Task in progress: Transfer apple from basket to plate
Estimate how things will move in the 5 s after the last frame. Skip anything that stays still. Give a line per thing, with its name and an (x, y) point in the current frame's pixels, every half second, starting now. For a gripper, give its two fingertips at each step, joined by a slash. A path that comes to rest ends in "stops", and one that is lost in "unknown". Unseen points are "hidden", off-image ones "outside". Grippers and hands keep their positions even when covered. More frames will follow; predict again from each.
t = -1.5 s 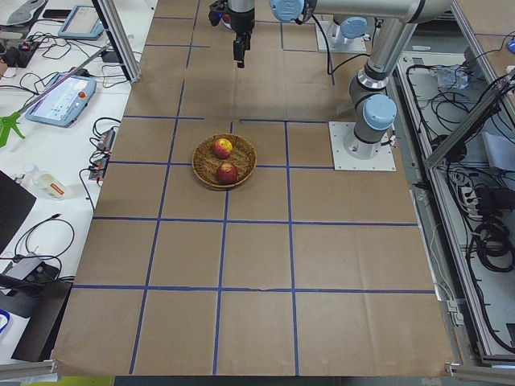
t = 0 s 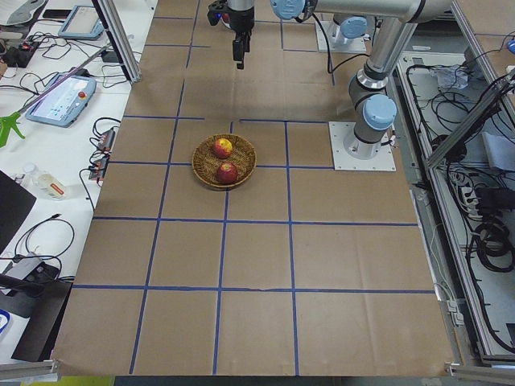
robot's left gripper: (241, 70)/(247, 54) (236, 81)/(241, 68) (235, 92)/(238, 78) (216, 106)/(226, 93) (209, 126)/(222, 112) (214, 138)/(228, 123) (213, 146)/(227, 132) (213, 152)/(228, 137) (216, 154)/(230, 140) (218, 156)/(231, 142) (220, 154)/(229, 144)

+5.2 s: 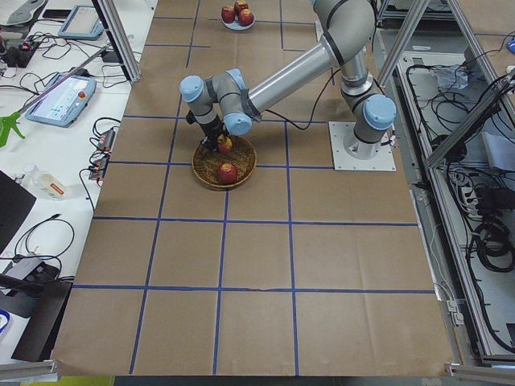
red-yellow apple: (223, 145) (227, 108) (232, 80) (236, 70) stops
robot's left gripper: (220, 150)/(228, 141) (222, 115)/(228, 106) (230, 87)/(233, 79) (236, 77)/(237, 69) (236, 77)/(237, 69) (236, 79)/(237, 71) (236, 81)/(238, 71) (235, 80)/(238, 67) (235, 70)/(238, 56) (238, 67)/(243, 53) (263, 68)/(264, 51)

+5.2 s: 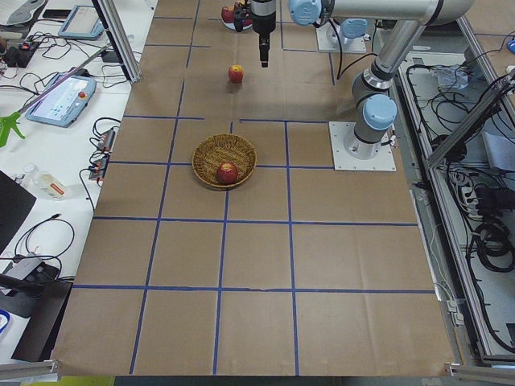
red-yellow apple: (236, 74) (236, 74) (236, 74) (236, 74) (236, 74) (235, 71) (233, 65) (232, 60) hidden hidden hidden
robot's right gripper: outside (248, 11)/outside (238, 43)/(242, 32) (237, 66)/(239, 54) (236, 76)/(237, 64) (237, 81)/(236, 69) (239, 80)/(238, 72) (234, 65)/(234, 58) (235, 22)/(235, 16) outside outside

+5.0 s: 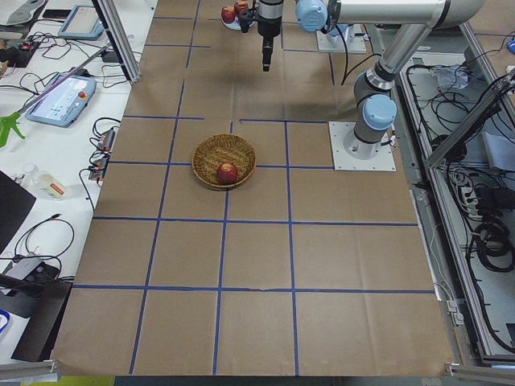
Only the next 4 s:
robot's right gripper: outside (245, 6)/(245, 1) (243, 8)/(243, 3) (240, 5)/outside outside outside outside outside outside

